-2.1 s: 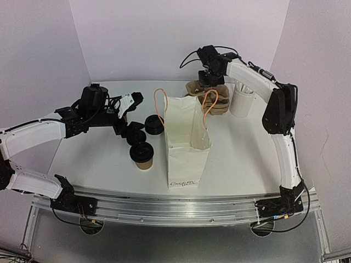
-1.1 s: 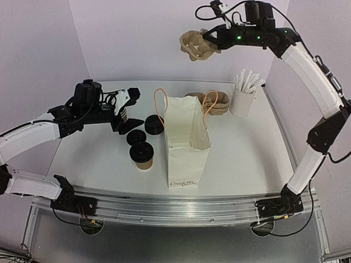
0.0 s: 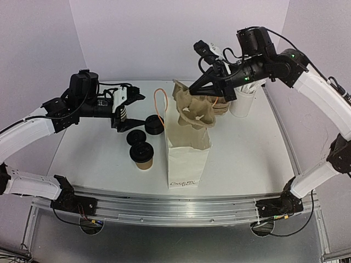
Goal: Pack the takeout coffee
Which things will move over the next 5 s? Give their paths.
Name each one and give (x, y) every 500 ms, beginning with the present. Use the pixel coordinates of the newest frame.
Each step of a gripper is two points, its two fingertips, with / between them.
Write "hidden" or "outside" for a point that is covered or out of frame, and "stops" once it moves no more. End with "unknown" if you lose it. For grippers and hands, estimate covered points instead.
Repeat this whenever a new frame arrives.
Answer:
brown pulp cup carrier: (193, 105) (191, 122) (189, 126) (190, 130) (191, 134) (190, 135) (188, 136) (187, 136) (186, 136) stops
left gripper: (146, 122)/(146, 97) (147, 133)/(153, 107) (150, 140)/(159, 113) (152, 137)/(159, 109) (154, 134)/(160, 105) (155, 112)/(155, 84) (150, 107)/(154, 84) (156, 101)/(158, 87) (155, 100)/(156, 89) (153, 103)/(153, 101) (143, 107)/(143, 104)
right gripper: (189, 90)/(190, 92) (185, 108)/(186, 111) (182, 122)/(184, 124) (181, 130)/(183, 131) (180, 137)/(182, 139) (179, 140)/(181, 142) (178, 140)/(179, 141) stops

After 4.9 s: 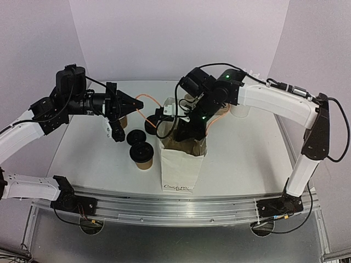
brown pulp cup carrier: (184, 136) (186, 140) (184, 144) (183, 147) (182, 150) (181, 154) stops
left gripper: (144, 106)/(144, 104) (142, 108)/(142, 106) (140, 109)/(140, 107) (140, 109)/(140, 107) (140, 109)/(140, 106) (140, 109)/(140, 107) (140, 109)/(140, 107) (139, 112)/(139, 109) (137, 117)/(138, 111) (135, 125)/(137, 108) (131, 131)/(132, 113)
right gripper: (176, 139)/(178, 141) (179, 143)/(181, 145) (180, 147)/(182, 149) (180, 151)/(182, 153) (179, 155)/(181, 156) (178, 158)/(181, 160) (176, 158)/(183, 160) (175, 149)/(190, 152) (173, 136)/(193, 138) (171, 119)/(193, 124) (171, 104)/(191, 112)

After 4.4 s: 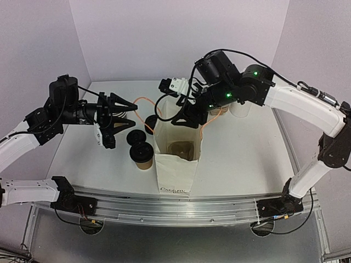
left gripper: (135, 123)/(138, 107) (132, 129)/(134, 112) (130, 135)/(131, 116) (133, 141)/(137, 121) (141, 157)/(145, 134) (143, 159)/(146, 136) (144, 161)/(147, 138) (141, 161)/(145, 138) (141, 163)/(146, 142) (140, 163)/(144, 145) (139, 163)/(144, 147)
right gripper: (171, 123)/(193, 127) (171, 108)/(191, 115) (171, 94)/(190, 105) (175, 92)/(194, 103) (175, 93)/(194, 104) (174, 95)/(194, 105) (175, 97)/(194, 106) (175, 98)/(194, 107) stops

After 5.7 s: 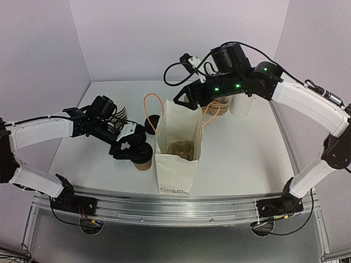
brown coffee cup with black lid: (141, 157) (135, 144) (127, 115) (128, 78) (151, 74) (174, 88) (191, 103) (185, 115) (179, 127) (181, 129) (183, 136)
left gripper: (139, 158)/(144, 142) (132, 146)/(137, 130) (124, 117)/(128, 101) (125, 76)/(128, 62) (147, 71)/(151, 56) (171, 86)/(175, 71) (189, 102)/(193, 85) (182, 114)/(188, 98) (176, 125)/(183, 111) (177, 128)/(185, 115) (179, 136)/(186, 123)
right gripper: (173, 100)/(192, 109) (173, 80)/(192, 92) (178, 73)/(192, 86) (192, 75)/(201, 86) (206, 80)/(212, 90) (216, 88)/(223, 96) (225, 95)/(233, 102) (228, 97)/(238, 105) (231, 100)/(242, 107) (222, 104)/(239, 110) (224, 105)/(241, 112)

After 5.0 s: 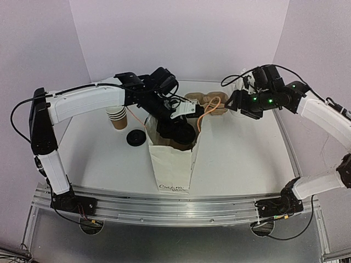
white paper bag with orange handles: (173, 145) (166, 144) (164, 144) (163, 144) (163, 145) (164, 145) (165, 145) (167, 144) (167, 142) (167, 140) (168, 139)
brown coffee cup with black lid: (183, 137) (176, 138) (175, 141) (174, 145) (174, 146) (175, 146) (176, 146) (178, 145) (178, 142) (179, 138) (181, 130)
left gripper: (179, 136)/(186, 123) (173, 139)/(179, 126) (172, 143)/(179, 130) (172, 147)/(179, 134) (172, 149)/(179, 136) (173, 150)/(180, 136) (174, 149)/(181, 136) (176, 148)/(183, 135) (176, 145)/(183, 131) (177, 139)/(183, 126) (179, 132)/(185, 118)
right gripper: (224, 105)/(241, 112) (225, 105)/(242, 112) (228, 102)/(244, 109) (231, 99)/(247, 107) (231, 100)/(247, 107) (232, 99)/(248, 106) (232, 97)/(248, 105) (232, 94)/(249, 103) (229, 92)/(247, 101) (225, 91)/(243, 98) (222, 89)/(239, 96)

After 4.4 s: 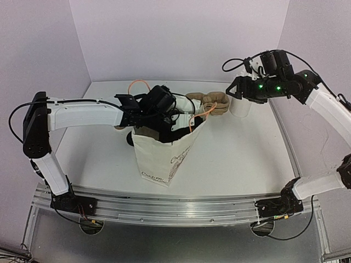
brown coffee cup with black lid: (178, 139) (180, 131) (182, 124) hidden hidden hidden (175, 138) stops
left gripper: (176, 141)/(183, 128) (179, 134)/(185, 120) (181, 126)/(186, 112) (180, 129)/(185, 114) (177, 135)/(182, 121) (174, 141)/(179, 127) (181, 138)/(181, 120) (183, 129)/(177, 109) (168, 104)/(156, 85) (141, 69)/(125, 52) (129, 118)/(121, 100)
right gripper: (226, 91)/(244, 99) (222, 89)/(240, 96) (219, 87)/(236, 93) (218, 86)/(235, 92) (217, 86)/(234, 92) (216, 85)/(233, 92) (215, 85)/(233, 92) (215, 83)/(232, 89) (210, 81)/(227, 88) (204, 79)/(218, 87) (201, 92)/(216, 101)

